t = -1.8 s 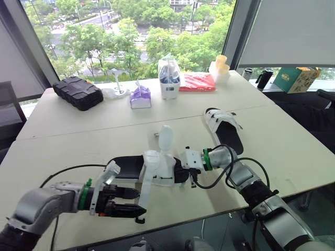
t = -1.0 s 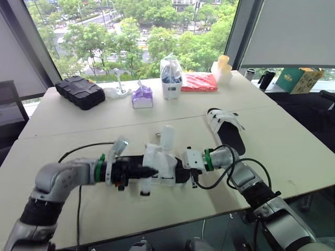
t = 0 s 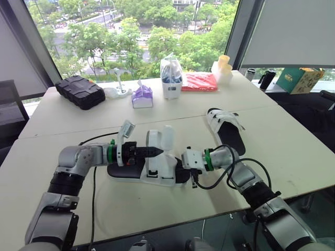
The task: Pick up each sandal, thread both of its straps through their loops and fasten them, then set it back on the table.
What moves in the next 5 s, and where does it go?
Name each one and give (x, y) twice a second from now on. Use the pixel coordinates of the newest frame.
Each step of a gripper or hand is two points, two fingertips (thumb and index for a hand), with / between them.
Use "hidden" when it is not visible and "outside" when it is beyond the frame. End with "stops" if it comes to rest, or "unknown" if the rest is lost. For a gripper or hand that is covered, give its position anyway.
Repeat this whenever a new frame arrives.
left gripper: (164, 151)/(162, 152) (164, 155)/(162, 155) (165, 162)/(163, 162) (155, 183)/(154, 173) (146, 203)/(145, 185) (144, 213)/(143, 189) (155, 206)/(152, 184) (154, 214)/(152, 199) (145, 233)/(145, 228) (148, 190)/(147, 188) (154, 158)/(153, 156)

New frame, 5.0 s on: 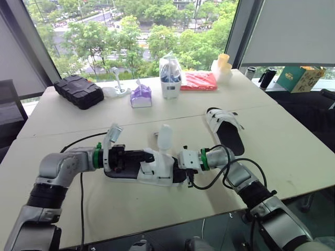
left gripper: (154, 158)/(153, 156) (158, 134)/(157, 136) (156, 132)/(155, 134) (154, 130)/(154, 132) (154, 129)/(154, 131) (157, 130)/(156, 132) (158, 137)/(158, 138) (158, 148)/(154, 142) (156, 152)/(144, 139) (155, 142)/(147, 137) (165, 135)/(161, 136)

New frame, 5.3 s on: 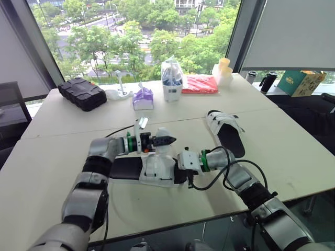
left gripper: (176, 139)/(172, 140) (180, 123)/(177, 124) (181, 122)/(179, 124) (179, 136)/(177, 138) (176, 156)/(180, 148) (172, 176)/(184, 158) (159, 189)/(175, 164) (142, 200)/(147, 174) (158, 210)/(153, 189) (176, 207)/(171, 197) (174, 182)/(171, 181)

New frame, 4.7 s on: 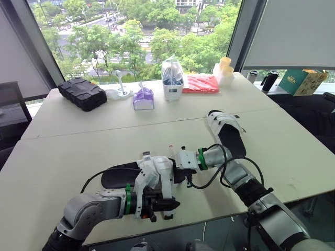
left gripper: (181, 204)/(176, 199) (169, 167)/(167, 168) (172, 163)/(171, 165) (173, 164)/(171, 165) (173, 172)/(171, 172) (173, 185)/(171, 175) (168, 200)/(165, 177) (156, 214)/(155, 185) (164, 212)/(160, 185) (179, 211)/(172, 186) (172, 208)/(169, 198)
human hand: outside outside outside (308, 82)/(297, 85) (305, 85)/(297, 88) (303, 87)/(298, 90) stops

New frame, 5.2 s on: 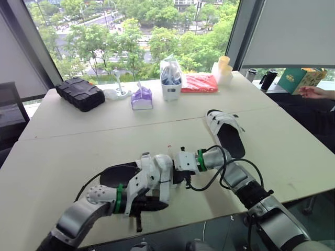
left gripper: (169, 206)/(168, 203) (161, 221)/(161, 218) (168, 183)/(168, 180) (170, 166)/(169, 164) (166, 156)/(161, 153) (161, 143)/(150, 141) (164, 149)/(155, 145) (163, 147)/(160, 144) (163, 143)/(162, 141) (164, 141)/(163, 139) (164, 140)/(163, 138)

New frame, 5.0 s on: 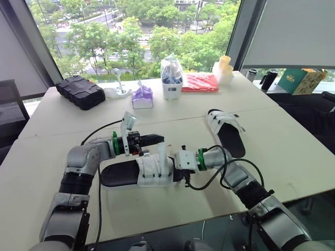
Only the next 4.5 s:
white sandal with black sole: (143, 173) (143, 173) (143, 173) (145, 171) (147, 170) (150, 167) (152, 153) (149, 131) stops
left gripper: (164, 140)/(163, 138) (163, 149)/(160, 145) (160, 151)/(149, 139) (146, 159)/(139, 139) (142, 171)/(144, 145) (157, 170)/(164, 150) (162, 148)/(164, 140) (157, 122)/(150, 118) (157, 141)/(144, 131) (158, 155)/(139, 141)
right gripper: (162, 170)/(162, 168) (162, 170)/(162, 168) (162, 170)/(162, 168) (173, 167)/(173, 165) (184, 162)/(184, 160) (188, 158)/(188, 156) (189, 158)/(189, 156) (187, 158)/(187, 156) stops

